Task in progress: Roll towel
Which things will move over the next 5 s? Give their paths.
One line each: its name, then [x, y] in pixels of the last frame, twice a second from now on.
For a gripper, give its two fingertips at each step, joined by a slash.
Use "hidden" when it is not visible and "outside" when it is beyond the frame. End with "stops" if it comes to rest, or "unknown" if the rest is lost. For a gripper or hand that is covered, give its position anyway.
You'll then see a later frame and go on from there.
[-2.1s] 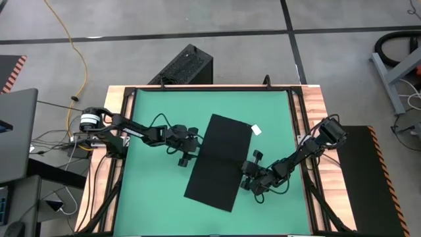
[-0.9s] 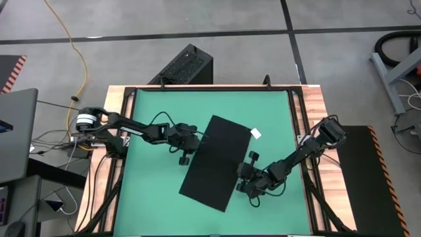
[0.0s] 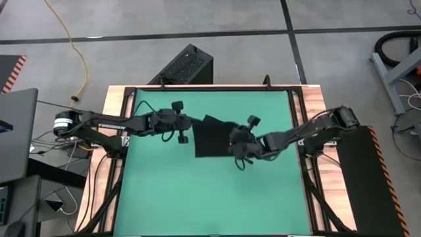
black towel with white tag: [214, 138] [212, 108] [212, 112] [211, 119] [212, 133] [216, 140] [216, 142] stops
robot's left gripper: [196, 119]/[196, 119] [192, 92]/[192, 92] [190, 89]/[190, 89] [192, 128]/[192, 128] [193, 148]/[193, 148] [194, 153]/[194, 153] [197, 155]/[197, 155] [197, 148]/[197, 148] [197, 149]/[197, 149] [197, 150]/[197, 150] [195, 140]/[195, 144]
robot's right gripper: [232, 123]/[233, 123] [233, 94]/[234, 94] [229, 94]/[229, 94] [225, 125]/[225, 125] [228, 146]/[228, 145] [228, 162]/[228, 162] [229, 163]/[229, 163] [232, 159]/[232, 159] [232, 155]/[232, 155] stops

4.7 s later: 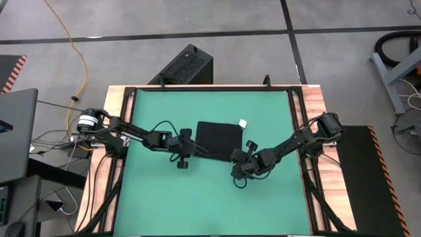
robot's left gripper: [197, 149]/[197, 151] [201, 145]/[201, 149] [205, 152]/[205, 152] [205, 151]/[205, 151] [202, 152]/[202, 152] stops

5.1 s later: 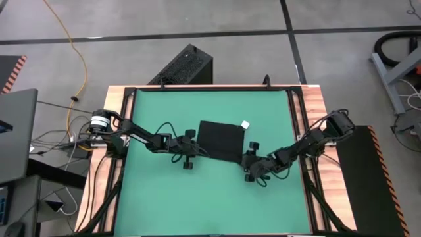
black towel with white tag: [220, 142] [219, 141] [218, 145] [216, 147] [212, 148] stops
robot's left gripper: [201, 152]/[201, 152] [201, 152]/[201, 152] [200, 160]/[200, 160] [199, 163]/[199, 163] [197, 168]/[197, 168] [194, 162]/[194, 162] [195, 171]/[195, 171] [198, 168]/[198, 168] [198, 159]/[198, 159] [194, 157]/[194, 157] [191, 158]/[191, 158]
robot's right gripper: [239, 162]/[240, 155] [238, 160]/[238, 159] [237, 163]/[237, 162] [233, 157]/[234, 157] [234, 158]/[234, 158] [232, 159]/[233, 159] [232, 159]/[233, 158] [232, 158]/[233, 158] [232, 158]/[233, 158] [230, 160]/[231, 159] [229, 160]/[230, 159]

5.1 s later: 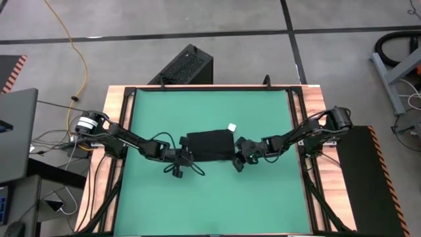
robot's right gripper: [229, 159]/[230, 157] [230, 152]/[232, 148] [229, 160]/[229, 157] [229, 153]/[229, 150] [230, 154]/[230, 152] [225, 154]/[226, 148] [227, 161]/[226, 152] [229, 160]/[228, 151] [229, 155]/[229, 153] [230, 157]/[230, 156] [231, 154]/[232, 153]

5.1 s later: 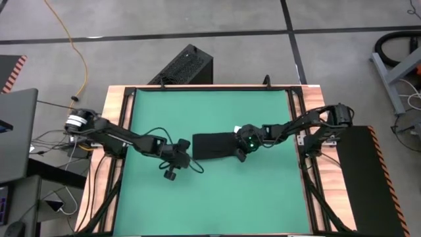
black towel with white tag: [216, 145] [216, 145] [216, 144] [216, 141] [216, 140] [216, 139] [216, 139] stops
robot's left gripper: [189, 165]/[189, 165] [195, 164]/[195, 164] [200, 157]/[200, 157] [200, 153]/[200, 153] [200, 149]/[200, 149] [201, 145]/[201, 145] stops
robot's right gripper: [231, 154]/[231, 153] [230, 154]/[230, 153] [229, 151]/[230, 150] [229, 147]/[230, 146] [230, 145]/[231, 145] [230, 144]/[231, 144] [231, 144]/[231, 144] [231, 143]/[232, 142] [231, 142]/[232, 142] [230, 135]/[232, 134] [235, 131]/[237, 129]

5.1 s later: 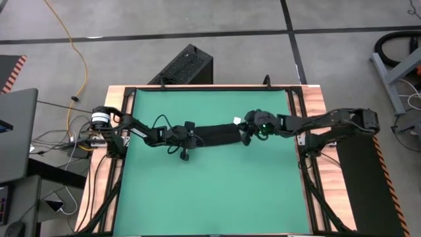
black towel with white tag: [216, 136] [216, 136] [216, 136] [216, 145] [214, 157] stops
robot's left gripper: [199, 143]/[199, 143] [199, 143]/[199, 143] [199, 143]/[199, 143] [197, 151]/[197, 151] [194, 165]/[194, 165] [191, 168]/[191, 168] [191, 167]/[191, 167] [191, 167]/[191, 167] [192, 168]/[192, 168] [195, 161]/[195, 161] [197, 165]/[197, 165]
robot's right gripper: [235, 127]/[237, 125] [230, 136]/[231, 135] [233, 138]/[233, 137] [233, 151]/[234, 151] [234, 163]/[234, 162] [228, 162]/[228, 160] [229, 175]/[228, 165] [230, 173]/[229, 162] [231, 165]/[232, 162] [231, 167]/[231, 166] [230, 167]/[230, 166]

